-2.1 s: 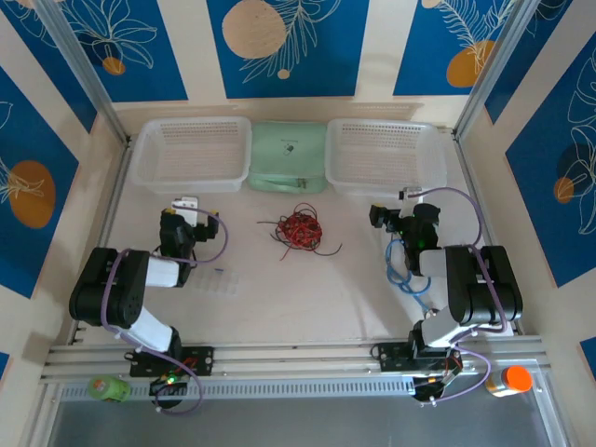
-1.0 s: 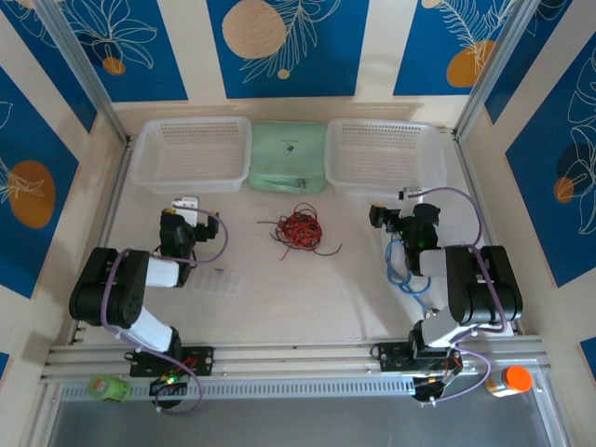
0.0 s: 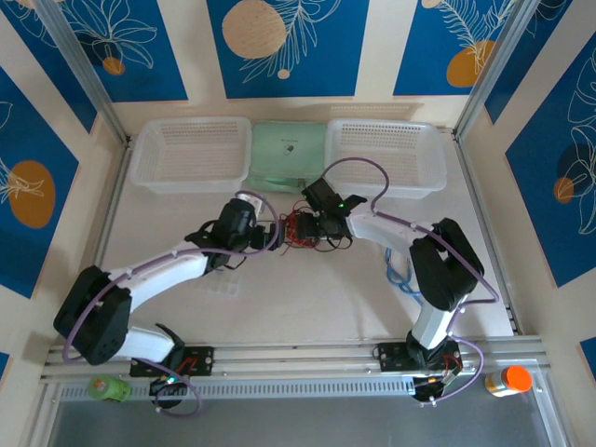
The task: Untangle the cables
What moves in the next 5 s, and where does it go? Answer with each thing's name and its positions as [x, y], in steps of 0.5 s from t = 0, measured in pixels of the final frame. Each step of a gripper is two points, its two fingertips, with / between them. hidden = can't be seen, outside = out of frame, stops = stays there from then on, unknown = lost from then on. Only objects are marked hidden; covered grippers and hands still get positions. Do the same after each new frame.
red cable: [301, 231] [303, 231] [303, 237] [305, 245] [308, 249] [313, 252] [317, 254] [318, 255] [324, 258] stops
black cable: [299, 230] [300, 229] [299, 235] [301, 243] [305, 247] [310, 250] [314, 252] [315, 251] [318, 251] stops
robot's left gripper: [249, 223]/[279, 229] [263, 215]/[294, 218] [291, 222]/[311, 224] [297, 234]/[298, 234] [290, 233]/[294, 233] [278, 227]/[294, 228] [302, 236]/[317, 239] [283, 224]/[288, 225] [265, 231]/[285, 232] [305, 243]/[326, 248] [292, 264]/[311, 268]
robot's right gripper: [305, 232]/[326, 231] [320, 260]/[333, 261] [336, 237]/[354, 245] [317, 240]/[334, 250] [313, 249]/[313, 249] [338, 255]/[338, 256] [340, 254]/[340, 254] [351, 255]/[351, 256] [346, 259]/[356, 262] [338, 242]/[358, 250] [328, 258]/[344, 263]

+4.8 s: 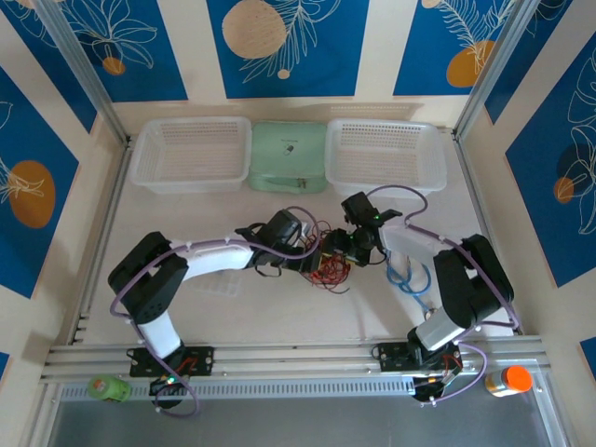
red cable: [327, 262] [322, 263] [331, 264] [332, 264] [334, 262] [316, 260] [300, 254] stops
black cable: [322, 254] [319, 253] [328, 252] [328, 252] [333, 250] [316, 251] [304, 250] stops
robot's left gripper: [295, 259]/[316, 264] [285, 259]/[299, 261] [245, 241]/[265, 242] [289, 254]/[310, 262] [306, 262]/[322, 265] [290, 249]/[292, 249] [259, 239]/[263, 240] [246, 231]/[267, 233] [275, 246]/[297, 252] [280, 261]/[301, 265] [268, 256]/[292, 262]
robot's right gripper: [328, 253]/[347, 260] [342, 259]/[342, 259] [348, 260]/[353, 262] [346, 255]/[369, 262] [343, 260]/[360, 266] [338, 265]/[342, 266] [333, 269]/[349, 274] [337, 269]/[359, 274] [320, 258]/[340, 261] [321, 264]/[334, 265] [330, 261]/[337, 262]

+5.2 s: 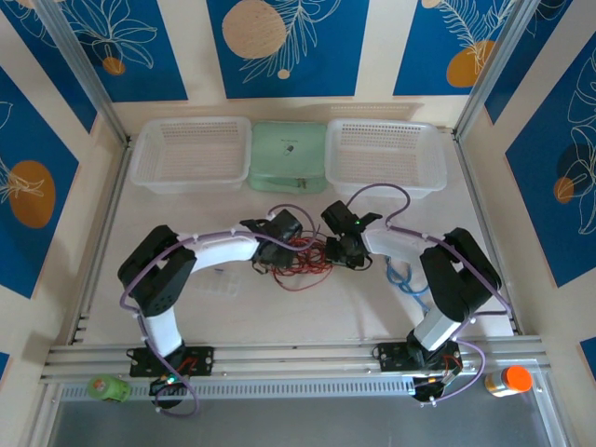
red cable: [301, 258] [298, 258] [296, 257] [295, 256] [296, 254] [296, 253] [296, 251] [297, 251] [297, 250] [295, 247] [293, 241]
robot's left gripper: [259, 252]/[283, 258] [242, 243]/[266, 250] [247, 216]/[275, 224] [256, 253]/[275, 255] [256, 254]/[273, 255] [246, 243]/[262, 244] [242, 237]/[263, 239] [247, 231]/[270, 234] [251, 245]/[269, 246] [259, 243]/[260, 243] [250, 232]/[250, 232]
robot's right gripper: [335, 260]/[344, 262] [342, 262]/[353, 264] [332, 238]/[352, 240] [302, 248]/[313, 248] [301, 255]/[312, 255] [315, 252]/[324, 252] [328, 253]/[339, 253] [303, 248]/[314, 249] [294, 250]/[303, 251] [307, 246]/[307, 246] [337, 234]/[337, 234]

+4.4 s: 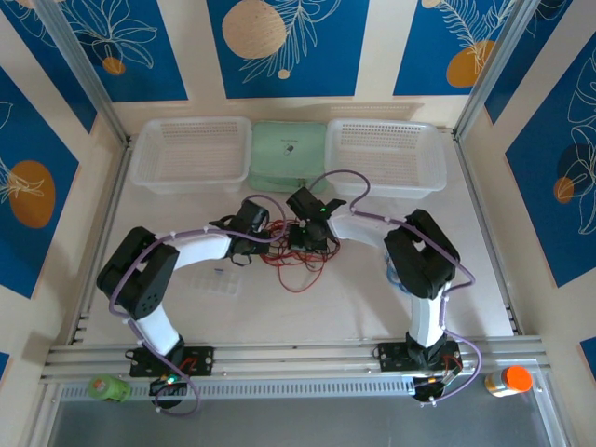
red cable: [295, 249] [293, 242] [291, 236] [293, 230] [292, 229] [293, 243] [293, 250] [293, 250] [293, 248] [283, 249] [270, 247]
black cable: [303, 243] [301, 240] [300, 236] [301, 231] [302, 228] [304, 243] [308, 243] [306, 244] [305, 244] [299, 243] [289, 240]
robot's left gripper: [260, 243]/[260, 243] [249, 237]/[249, 237] [262, 226]/[263, 226] [279, 219]/[279, 220] [280, 219]/[280, 219] [253, 222]/[253, 223] [237, 233]/[253, 236] [241, 227]/[265, 230] [254, 236]/[259, 236] [241, 250]/[241, 250] [218, 248]/[220, 248]
robot's right gripper: [300, 247]/[300, 247] [334, 232]/[335, 232] [315, 243]/[333, 247] [303, 226]/[324, 220] [314, 223]/[314, 223] [333, 248]/[333, 248] [348, 263]/[349, 263] [328, 248]/[345, 248] [315, 252]/[331, 251] [321, 251]/[321, 251] [350, 228]/[351, 228]

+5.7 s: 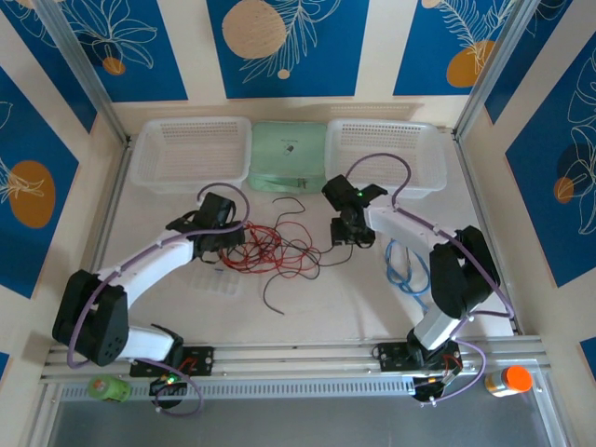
red cable: [264, 250] [266, 250] [269, 249] [274, 246] [279, 244] [280, 244] [281, 245] [283, 246] [286, 240] [290, 234] [291, 237]
black cable: [290, 251] [290, 253] [289, 253] [294, 251] [304, 251] [304, 251] [304, 251] [304, 251] [306, 247] [310, 242] [317, 248]
robot's left gripper: [212, 238]/[236, 233] [212, 247]/[237, 244] [225, 246]/[239, 244] [224, 245]/[236, 244] [239, 230]/[252, 230] [236, 237]/[249, 237] [233, 239]/[245, 238] [239, 238]/[240, 238] [241, 226]/[242, 226] [245, 207]/[246, 207] [251, 225]/[251, 225]
robot's right gripper: [343, 240]/[362, 238] [283, 236]/[305, 232] [275, 244]/[292, 241] [320, 246]/[335, 242] [333, 244]/[350, 240] [284, 242]/[298, 241] [287, 245]/[300, 246] [293, 244]/[293, 244] [310, 234]/[311, 234] [321, 217]/[321, 217] [316, 246]/[332, 245]

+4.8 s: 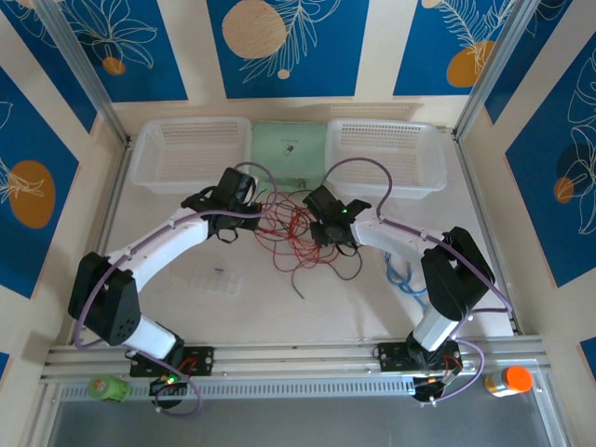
red cable: [290, 234] [294, 242] [294, 242] [293, 242] [290, 244] [286, 247] [283, 249] [284, 249] [285, 249] [291, 237] [297, 223]
black cable: [314, 242] [322, 256] [320, 256] [318, 256] [316, 255] [314, 253] [312, 253] [311, 253] [310, 254] [307, 252] [304, 248]
robot's left gripper: [250, 214]/[250, 214] [254, 229]/[254, 229] [252, 230]/[253, 230] [245, 229]/[245, 229] [235, 232]/[235, 232] [223, 228]/[238, 230] [227, 214]/[254, 219] [247, 228]/[263, 230] [247, 234]/[261, 235] [246, 240]/[259, 241] [246, 240]/[258, 241]
robot's right gripper: [324, 236]/[333, 234] [296, 245]/[316, 244] [279, 246]/[294, 244] [297, 237]/[297, 237] [347, 226]/[347, 226] [349, 259]/[357, 261] [327, 247]/[350, 248] [301, 254]/[316, 249] [307, 254]/[307, 254] [348, 174]/[348, 174] [411, 117]/[411, 117]

